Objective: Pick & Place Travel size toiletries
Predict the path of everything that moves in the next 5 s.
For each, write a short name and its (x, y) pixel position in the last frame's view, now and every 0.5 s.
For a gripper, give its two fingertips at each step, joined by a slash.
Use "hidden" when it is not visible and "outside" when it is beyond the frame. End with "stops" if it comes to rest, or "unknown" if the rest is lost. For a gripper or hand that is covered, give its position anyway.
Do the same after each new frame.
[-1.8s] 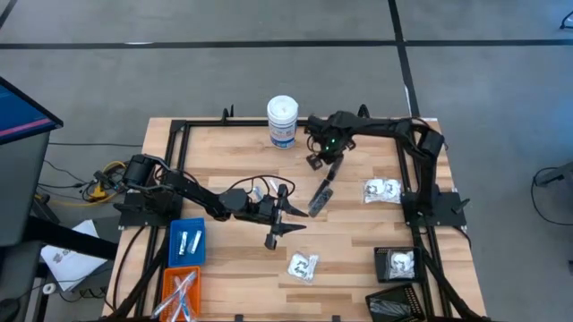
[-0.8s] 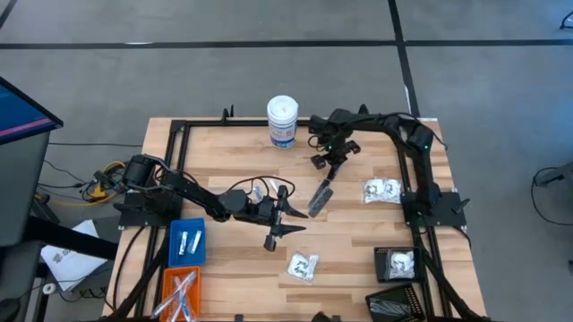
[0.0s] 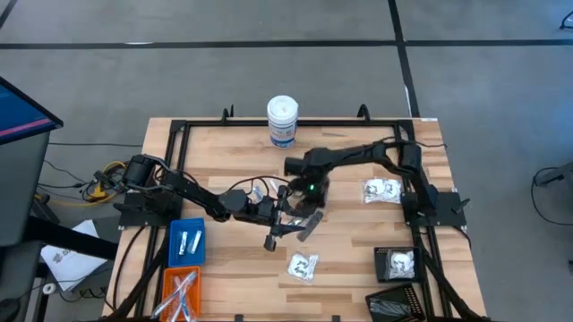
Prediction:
robot's left gripper: (308, 219)/(306, 229) (307, 224)/(304, 234) (300, 227)/(297, 237) (287, 201)/(287, 211) (287, 176)/(288, 184) (302, 216)/(301, 223) (295, 232)/(295, 232) (292, 239)/(292, 239) (298, 242)/(298, 242) (297, 233)/(297, 233) (298, 219)/(298, 219)
robot's right gripper: (311, 214)/(311, 214) (315, 200)/(315, 200) (348, 181)/(348, 181) (345, 204)/(345, 204) (327, 192)/(327, 192) (325, 213)/(325, 213) (320, 217)/(320, 217) (318, 223)/(318, 223) stops

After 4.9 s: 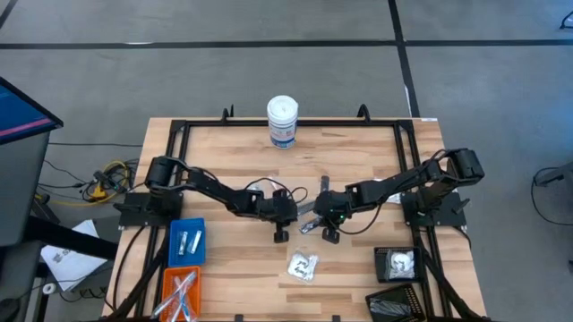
black comb in clear wrapper: (314, 224) (315, 223) (315, 223) (314, 223) (307, 227) (290, 238) (273, 249) (281, 246) (288, 242) (290, 240) (291, 238)
robot's left gripper: (297, 219)/(297, 219) (302, 230)/(302, 230) (301, 230)/(301, 230) (299, 234)/(299, 234) (298, 236)/(298, 236) (282, 232)/(282, 232) (253, 256)/(253, 256) (260, 250)/(260, 250) (268, 247)/(268, 247) (275, 250)/(275, 250) (283, 249)/(283, 249)
robot's right gripper: (319, 225)/(319, 225) (327, 220)/(327, 220) (332, 211)/(332, 211) (340, 212)/(340, 212) (328, 222)/(328, 222) (322, 228)/(322, 228) (300, 221)/(300, 221) (302, 227)/(302, 227) (303, 229)/(303, 229) stops

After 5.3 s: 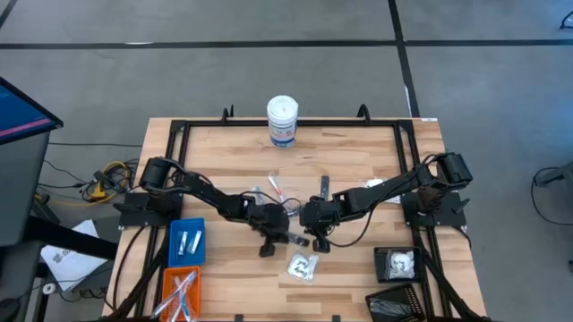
robot's left gripper: (289, 240)/(289, 240) (290, 228)/(290, 228) (285, 226)/(285, 226) (286, 224)/(285, 229) (288, 221)/(286, 231) (287, 229)/(286, 234) (286, 227)/(286, 227) (287, 228)/(287, 228) (286, 228)/(286, 228) (282, 226)/(282, 226) (277, 229)/(277, 229)

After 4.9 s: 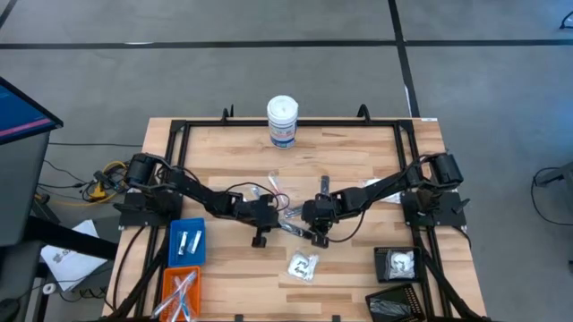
robot's right gripper: (309, 229)/(310, 225) (308, 229)/(309, 225) (309, 229)/(309, 225) (308, 229)/(309, 225) (308, 229)/(309, 225) (308, 229)/(308, 224) (306, 228)/(306, 224) (300, 235)/(301, 230) (295, 241)/(298, 225) (292, 242)/(295, 227) (294, 243)/(296, 230)

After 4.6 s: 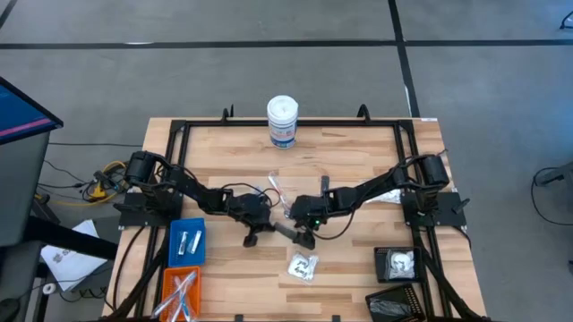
black comb in clear wrapper: (290, 234) (291, 231) (292, 230) (296, 228) (295, 226) (343, 235) (393, 276) (396, 301) (388, 304) (381, 303) (379, 304)
black mesh basket of combs: (395, 305) (395, 305) (395, 305) (395, 305) (395, 305) (395, 305) (395, 305) (395, 305) (389, 304) (383, 302) (384, 303)
robot's left gripper: (274, 230)/(274, 230) (277, 225)/(277, 225) (280, 225)/(280, 225) (286, 226)/(286, 226) (287, 228)/(287, 228) (274, 224)/(274, 224) (267, 216)/(267, 216) stops
robot's right gripper: (293, 242)/(295, 228) (293, 243)/(295, 230) (291, 243)/(292, 230) (296, 240)/(298, 228) (299, 232)/(300, 232) (336, 233)/(336, 233) (394, 290)/(394, 290) (392, 296)/(392, 296) (380, 291)/(380, 286) (361, 293)/(359, 287) (352, 296)/(351, 296)

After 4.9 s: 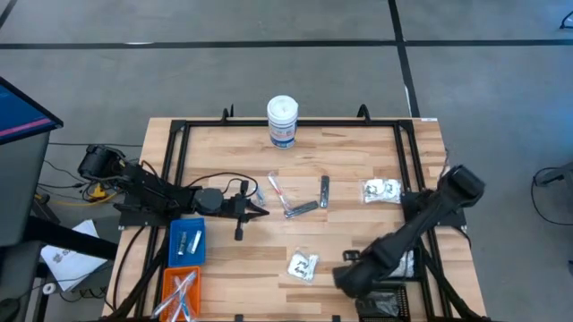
black comb in clear wrapper: (378, 304) (386, 304) (385, 303) (387, 303) (387, 303) (385, 294) (383, 292) (390, 295) (391, 296) stops
black mesh basket of combs: (383, 302) (389, 303) (389, 303) (389, 302) (389, 302) (388, 293) (387, 291) (393, 294) (395, 295) stops
robot's right gripper: (351, 293)/(351, 293) (362, 294)/(362, 294) (361, 290)/(361, 290) (371, 300)/(371, 300) (387, 294)/(387, 294) (394, 283)/(394, 283) (354, 282)/(354, 282) (366, 283)/(366, 283) (363, 265)/(363, 265) (372, 249)/(372, 249) (363, 259)/(363, 259)

